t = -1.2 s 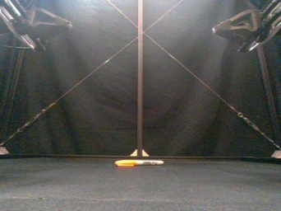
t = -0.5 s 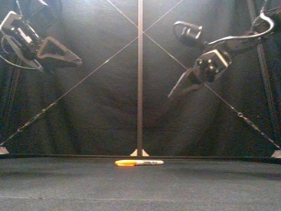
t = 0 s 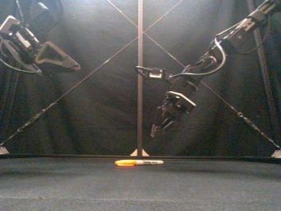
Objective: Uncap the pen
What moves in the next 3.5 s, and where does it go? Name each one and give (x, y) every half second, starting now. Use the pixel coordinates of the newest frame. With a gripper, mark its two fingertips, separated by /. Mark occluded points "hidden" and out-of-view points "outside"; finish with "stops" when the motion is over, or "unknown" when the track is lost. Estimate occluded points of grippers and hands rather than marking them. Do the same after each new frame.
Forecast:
marker pen with orange cap: (139, 163) (139, 163) (139, 163) (139, 163) (140, 162) (122, 131) (109, 101) (105, 94)
robot's left gripper: (69, 63)/(69, 63) (68, 65)/(68, 65) (68, 66)/(68, 66) (68, 67)/(68, 67) (70, 64)/(70, 63) (74, 70)/(67, 58) (78, 73)/(71, 60) (85, 85)/(80, 74)
robot's right gripper: (152, 127)/(149, 124) (149, 142)/(147, 138) (148, 150)/(147, 146) (152, 155)/(151, 151) (154, 153)/(153, 152) (140, 123)/(139, 122) (128, 93)/(127, 94) (126, 86)/(125, 87)

